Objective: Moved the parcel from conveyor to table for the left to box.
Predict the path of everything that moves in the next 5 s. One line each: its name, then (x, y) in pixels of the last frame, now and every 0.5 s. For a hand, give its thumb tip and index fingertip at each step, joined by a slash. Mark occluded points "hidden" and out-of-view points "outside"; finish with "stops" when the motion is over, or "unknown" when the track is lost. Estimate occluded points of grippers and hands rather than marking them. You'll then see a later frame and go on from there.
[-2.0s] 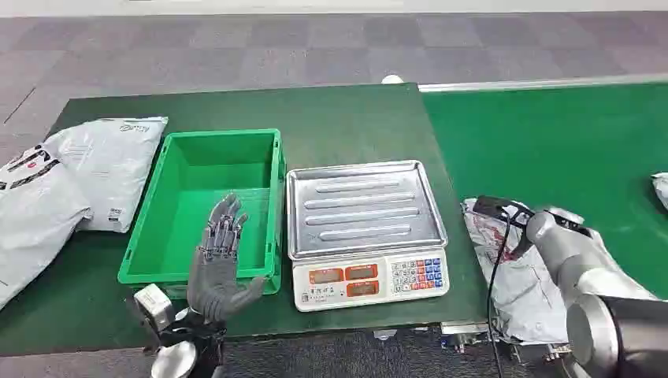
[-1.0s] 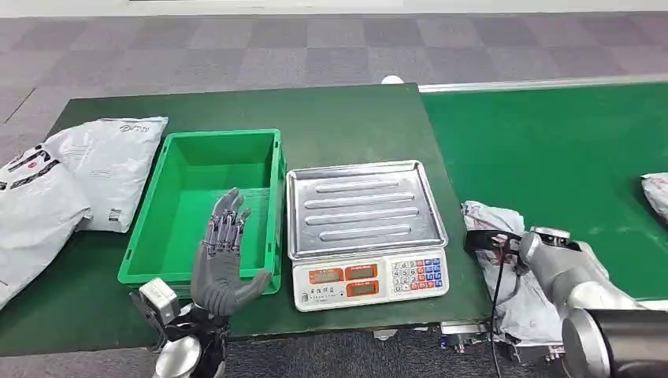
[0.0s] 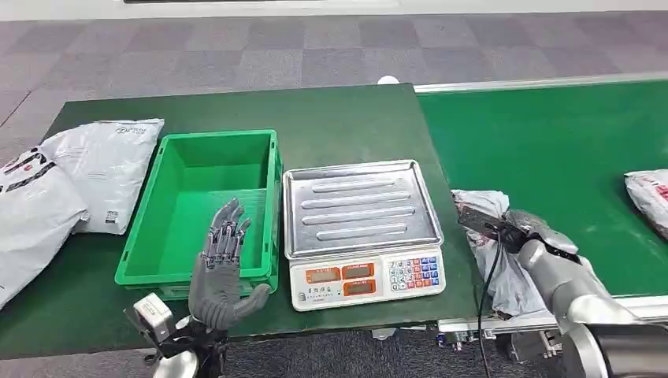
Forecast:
crumpled grey mailer with red print: (503, 252) (503, 230) (510, 181) (490, 156) (425, 174) (380, 213) (358, 212) (350, 212) stops
white mailer with red logo and QR codes: (659, 209) (658, 212) (658, 215) (657, 218) (655, 221) (654, 226) (652, 229) (649, 232) (646, 234) (642, 236) (638, 238)
left robot hand: (267, 287)/(236, 199) (272, 285)/(241, 198) (290, 293)/(268, 203) (302, 287)/(279, 195) (297, 258)/(259, 165) (285, 245)/(236, 150) (287, 240)/(240, 147) (287, 231)/(241, 140) (288, 224)/(248, 138) (293, 221)/(259, 141) (306, 223)/(288, 157)
right robot hand: (501, 240)/(506, 215) (498, 214)/(504, 189) (525, 179)/(535, 142) (519, 160)/(528, 116) (454, 167)/(451, 128) (394, 194)/(391, 164) (365, 191)/(364, 153) (343, 196)/(348, 140) (363, 202)/(391, 135) (406, 205)/(470, 136) (422, 206)/(500, 135)

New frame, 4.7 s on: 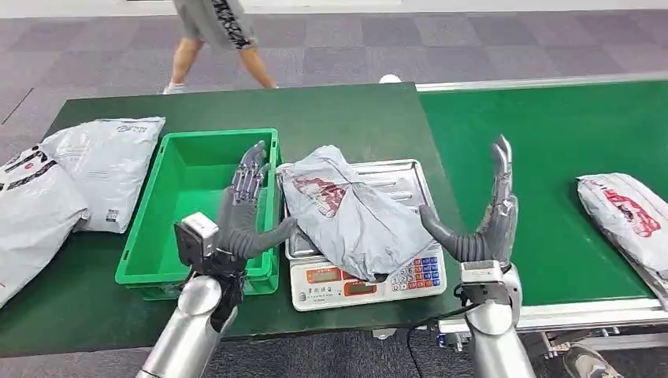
crumpled grey mailer with red print: (351, 213) (354, 214) (356, 216) (361, 218) (365, 220) (369, 223) (367, 223) (364, 224) (262, 184) (196, 162) (244, 190)
white mailer with red logo and QR codes: (641, 237) (636, 239) (630, 241) (626, 242) (621, 242) (617, 242) (612, 243) (607, 243) (601, 243) (596, 243) (590, 243)
left robot hand: (294, 220)/(263, 142) (313, 226)/(304, 166) (332, 231)/(346, 190) (343, 233)/(358, 199) (344, 232)/(352, 205) (344, 229)/(339, 211) (342, 229)/(337, 209) (341, 228)/(334, 208) (243, 218)/(211, 186) (171, 216)/(123, 170) (215, 216)/(182, 183)
right robot hand: (423, 207)/(501, 136) (421, 206)/(500, 135) (420, 206)/(498, 134) (415, 208)/(491, 137) (413, 208)/(486, 137) (411, 206)/(484, 135) (412, 206)/(485, 134) (412, 206)/(485, 134) (414, 210)/(485, 139) (416, 212)/(489, 141) (416, 216)/(488, 144)

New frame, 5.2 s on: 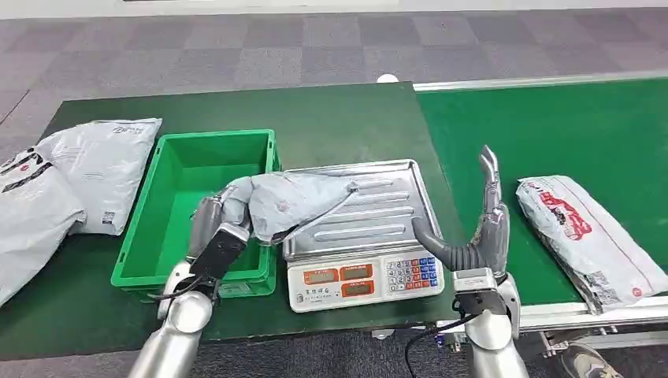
crumpled grey mailer with red print: (277, 207) (255, 198) (238, 205) (231, 230) stops
white mailer with red logo and QR codes: (588, 243) (583, 244) (578, 245) (573, 245) (568, 245) (563, 245) (557, 245) (552, 245) (545, 219) (537, 187) (519, 165)
left robot hand: (247, 215)/(225, 192) (221, 207)/(187, 171) (193, 197)/(132, 158) (171, 188)/(72, 157) (183, 196)/(97, 154) (226, 211)/(155, 144) (241, 216)/(175, 142) (240, 216)/(176, 142) (240, 218)/(177, 144) stops
right robot hand: (414, 218)/(485, 146) (416, 217)/(488, 145) (414, 214)/(486, 142) (409, 209)/(478, 137) (420, 210)/(483, 142) (505, 222)/(552, 178) (519, 244)/(557, 226) (513, 247)/(547, 237) (514, 232)/(544, 219) (517, 213)/(543, 197) (509, 201)/(532, 181)

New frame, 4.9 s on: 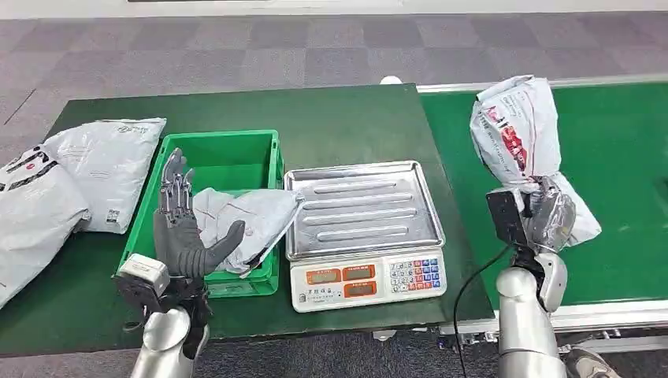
white mailer with red logo and QR codes: (530, 162) (472, 176) (413, 190) (355, 205) (349, 207) (342, 210) (343, 211) (344, 212) (363, 211) (382, 209) (386, 209)
flat white mailer with faded red logo: hidden hidden hidden (664, 190) (663, 196) (662, 202) (661, 206) (660, 212) (659, 216) (659, 220) (658, 224)
left robot hand: (241, 221)/(178, 148) (244, 220)/(182, 147) (246, 219)/(185, 145) (248, 218)/(189, 143) (254, 220)/(197, 145) (260, 221)/(206, 147) (261, 221)/(208, 147) (300, 228)/(266, 154) (315, 224)/(302, 168) (331, 220)/(337, 182) (338, 222)/(343, 200)
right robot hand: (519, 198)/(543, 179) (472, 210)/(488, 189) (425, 221)/(433, 199) (378, 232)/(378, 209) (368, 242)/(372, 193) (358, 253)/(366, 176) (359, 253)/(367, 175) (369, 252)/(392, 160) (375, 249)/(395, 151) (380, 247)/(397, 143) (384, 239)/(409, 138)

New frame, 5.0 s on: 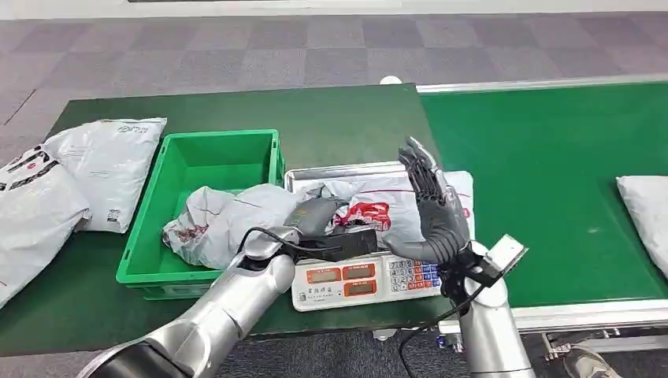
crumpled grey mailer with red print: (228, 226) (228, 226) (230, 224) (193, 151) (176, 212) (164, 228) stops
white mailer with red logo and QR codes: (386, 209) (388, 206) (384, 198) (261, 113) (216, 161) (200, 173) (197, 174) (201, 169) stops
flat white mailer with faded red logo: (658, 224) (657, 229) (655, 232) (653, 235) (649, 237) (641, 238) (636, 238) (634, 239) (631, 240) (626, 241) (622, 242)
left robot hand: (338, 222)/(343, 200) (340, 226)/(344, 204) (338, 212)/(327, 190) (206, 174)/(181, 151) (176, 198)/(159, 183) (166, 204)/(153, 189) (166, 205)/(152, 186) (210, 205)/(187, 154) (226, 203)/(199, 143) (234, 206)/(206, 145) (253, 219)/(229, 156)
right robot hand: (384, 239)/(409, 138) (394, 232)/(423, 134) (394, 232)/(423, 135) (396, 228)/(425, 134) (395, 229)/(424, 135) (395, 229)/(424, 136) (397, 232)/(426, 139) (403, 235)/(435, 142) (405, 232)/(438, 140) (403, 220)/(441, 133) (430, 206)/(464, 129)

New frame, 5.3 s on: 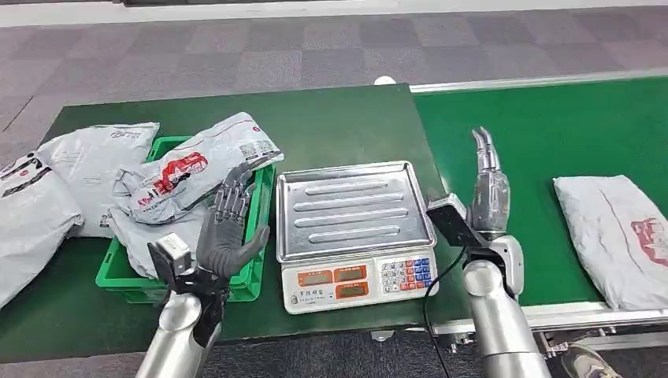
flat white mailer with faded red logo: (619, 242) (617, 242) (615, 244) (611, 244) (606, 244) (602, 244) (599, 245) (592, 245) (579, 251) (567, 224) (522, 154)
left robot hand: (266, 228)/(245, 164) (270, 247)/(251, 180) (272, 253)/(253, 186) (274, 253)/(256, 187) (275, 252)/(257, 188) (273, 250)/(255, 189) (277, 253)/(260, 192) (280, 253)/(263, 193) (280, 250)/(264, 191) (274, 254)/(256, 192) (276, 254)/(255, 191)
right robot hand: (451, 198)/(480, 127) (525, 185)/(550, 132) (559, 205)/(584, 157) (560, 243)/(584, 198) (560, 272)/(584, 231) (558, 273)/(583, 236) (554, 300)/(578, 261) (555, 298)/(574, 261) (546, 282)/(564, 256) (540, 230)/(553, 198) (553, 157)/(576, 112)

